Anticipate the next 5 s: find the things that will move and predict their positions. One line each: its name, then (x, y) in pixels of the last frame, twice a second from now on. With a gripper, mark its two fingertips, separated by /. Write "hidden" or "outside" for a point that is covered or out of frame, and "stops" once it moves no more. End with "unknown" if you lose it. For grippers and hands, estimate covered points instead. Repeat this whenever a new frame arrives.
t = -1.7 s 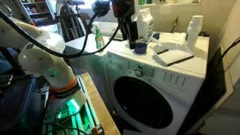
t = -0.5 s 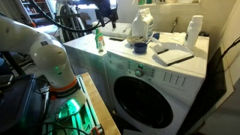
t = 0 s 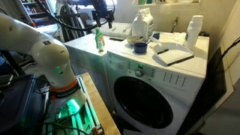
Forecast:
green spray bottle: (99, 38) (99, 38) (99, 38) (99, 38) (99, 38) (99, 38) (99, 38) (99, 38) (99, 38) (99, 36) (102, 27)
gripper: (110, 29)/(100, 28) (111, 27)/(101, 26) (110, 23)/(101, 21) (106, 20)/(97, 19) (97, 18)/(89, 16) (97, 20)/(89, 20) (100, 23)/(93, 23) (100, 25)/(93, 25) (99, 27)/(93, 27) (98, 28)/(95, 28) (100, 18)/(97, 18)

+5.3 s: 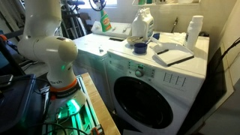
green spray bottle: (105, 19) (110, 11) (110, 13) (115, 9) (120, 11) (133, 13) (144, 15) (152, 19) (166, 23) (172, 28) (173, 33)
gripper: (103, 8)/(100, 9) outside (107, 0)/(104, 1) outside outside outside outside outside (175, 3)/(169, 4) (178, 9)/(173, 9) (180, 15)/(174, 15)

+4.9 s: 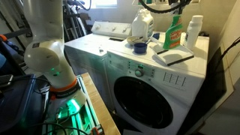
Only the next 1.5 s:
green spray bottle: (174, 32) (173, 36) (170, 39) (170, 39)
gripper: (180, 14)/(174, 14) (179, 19)/(174, 19) (180, 20)/(170, 19) outside

